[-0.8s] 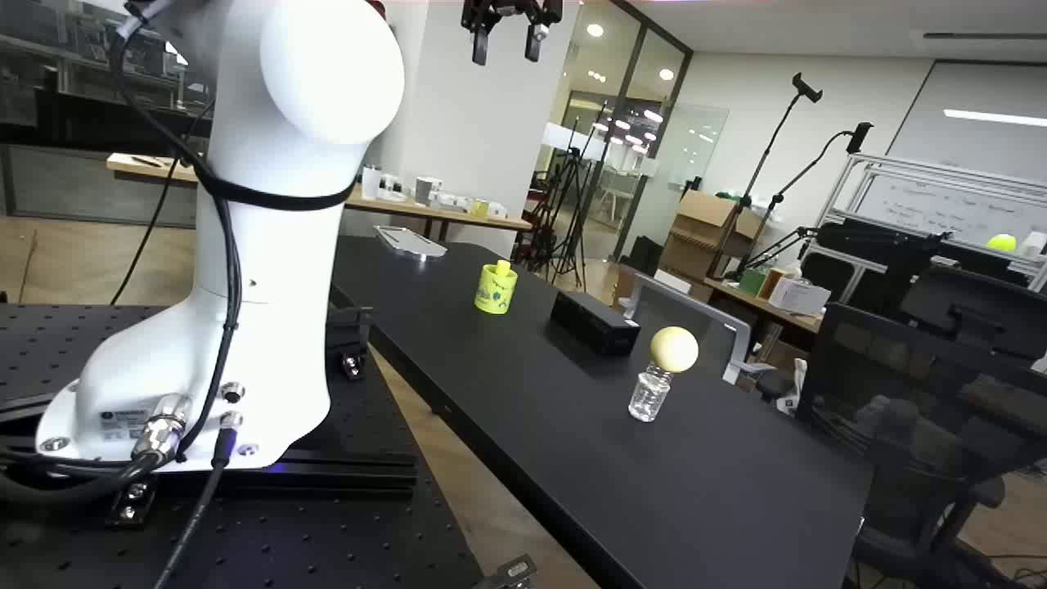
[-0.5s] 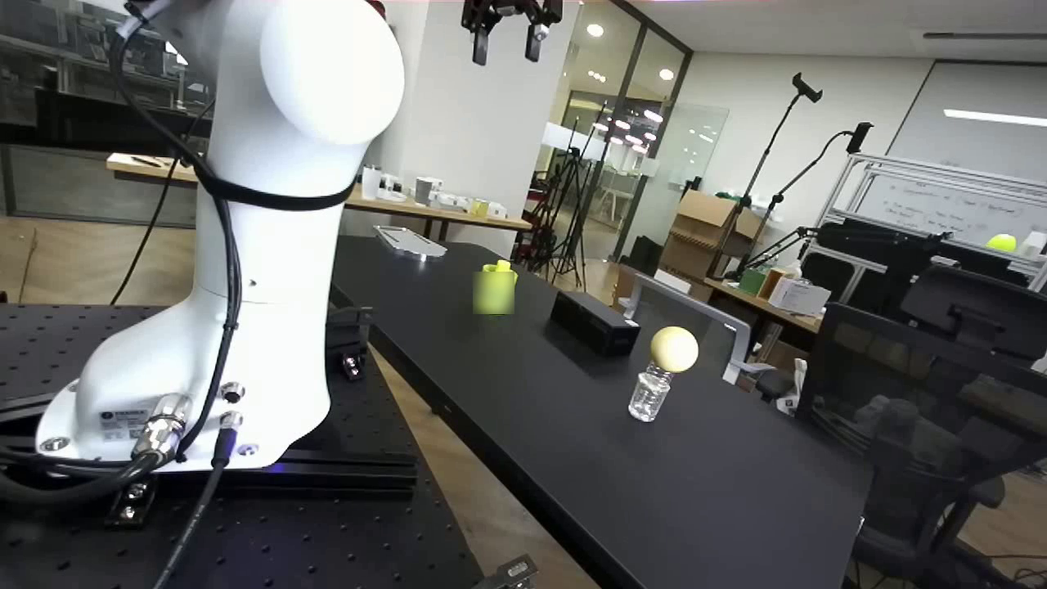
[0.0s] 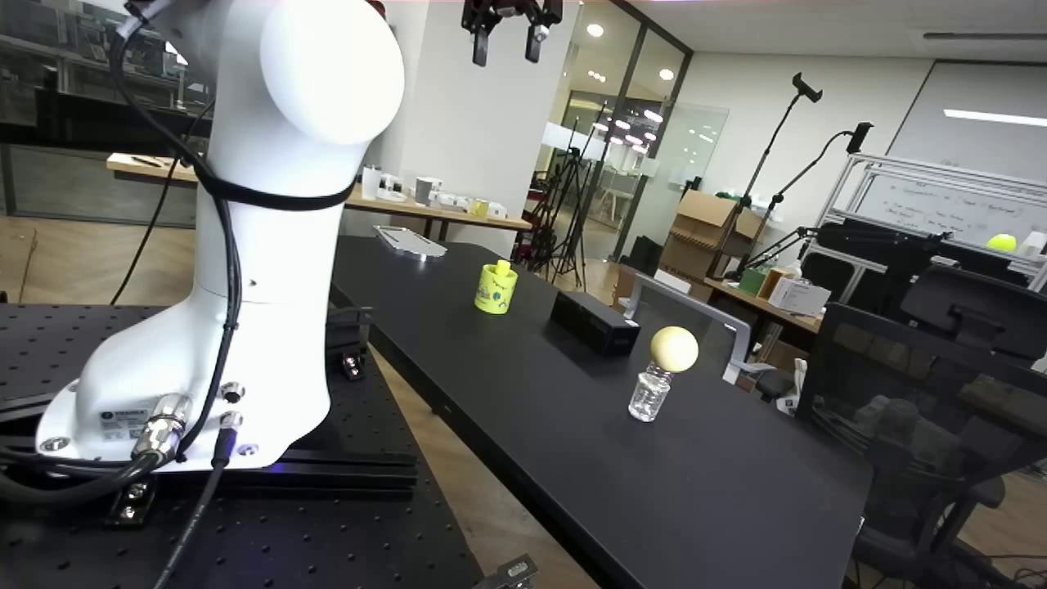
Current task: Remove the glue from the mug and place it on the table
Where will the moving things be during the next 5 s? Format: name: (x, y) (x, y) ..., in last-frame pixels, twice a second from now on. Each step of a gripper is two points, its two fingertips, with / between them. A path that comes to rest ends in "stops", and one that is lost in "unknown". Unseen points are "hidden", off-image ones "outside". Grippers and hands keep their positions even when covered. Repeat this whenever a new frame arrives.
gripper: (532, 61)/(483, 64) (552, 108)/(503, 104) (564, 195)/(521, 182) (545, 221)/(508, 208) (544, 224)/(508, 210) (550, 233)/(513, 221) (541, 242)/(507, 231) (521, 253)/(488, 241) (518, 266)/(486, 254) (508, 270)/(491, 263) (510, 264)/(497, 258)

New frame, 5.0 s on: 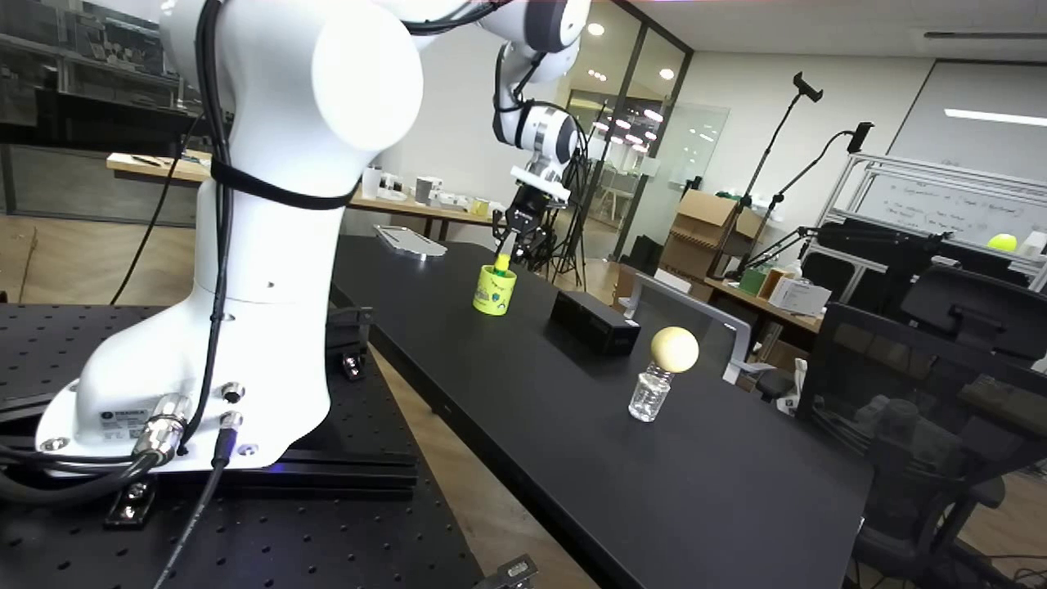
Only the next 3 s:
green and yellow glue stick: (497, 280) (518, 255) (539, 249) (540, 279) (537, 307) (542, 323) (546, 334)
gripper: (510, 264)/(497, 258) (532, 239)/(519, 233) (556, 233)/(544, 226) (559, 266)/(546, 258) (556, 292)/(542, 284) (561, 311)/(546, 305) (563, 317)/(545, 310)

